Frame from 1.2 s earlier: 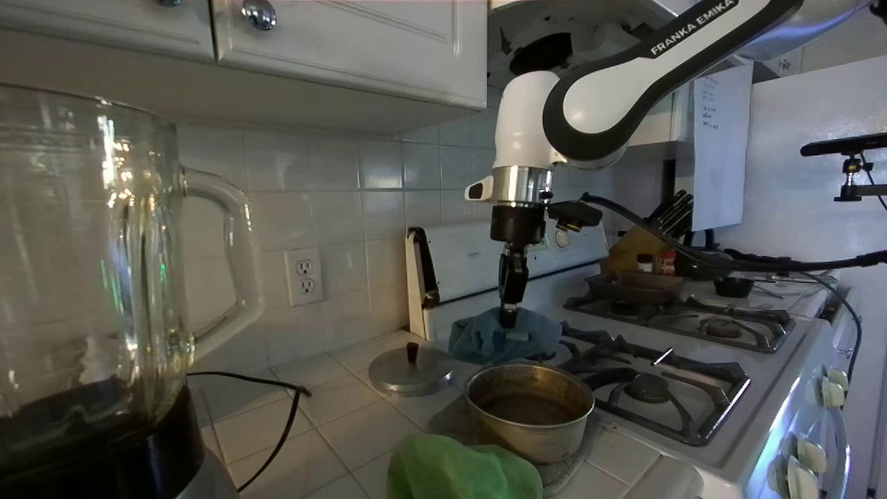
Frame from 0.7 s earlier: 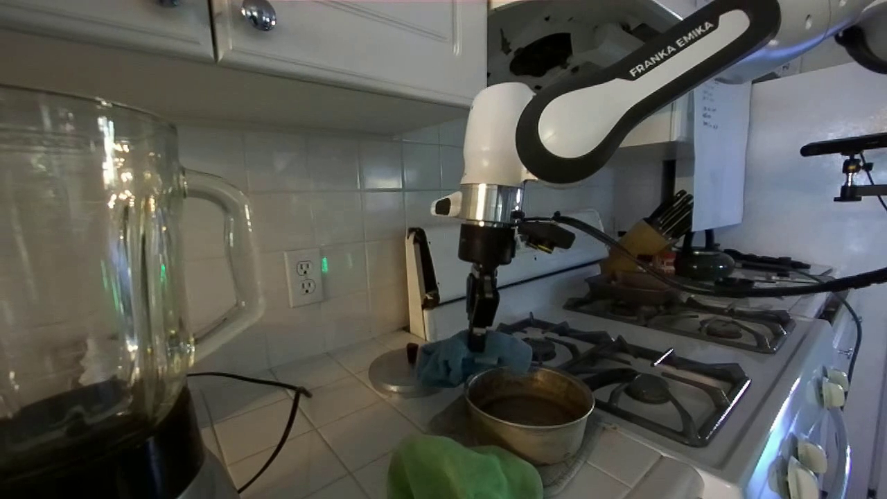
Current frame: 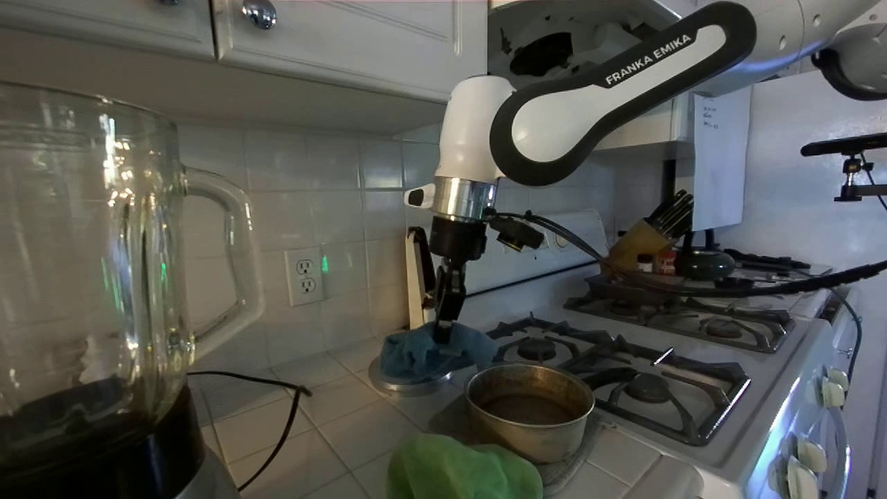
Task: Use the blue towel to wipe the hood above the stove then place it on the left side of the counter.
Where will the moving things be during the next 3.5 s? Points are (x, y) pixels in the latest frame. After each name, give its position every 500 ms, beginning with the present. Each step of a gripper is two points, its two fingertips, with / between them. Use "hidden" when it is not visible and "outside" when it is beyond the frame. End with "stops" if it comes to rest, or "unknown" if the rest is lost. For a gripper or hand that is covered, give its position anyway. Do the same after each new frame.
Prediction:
blue towel: (432, 353) (423, 370) (416, 399) (408, 429) (403, 446) stops
gripper: (441, 339)/(441, 342) (430, 355)/(430, 358) (427, 368)/(427, 371) (408, 340)/(408, 343) (409, 326)/(406, 334) (431, 287)/(418, 285) (473, 302)/(458, 301) (513, 297)/(503, 296)

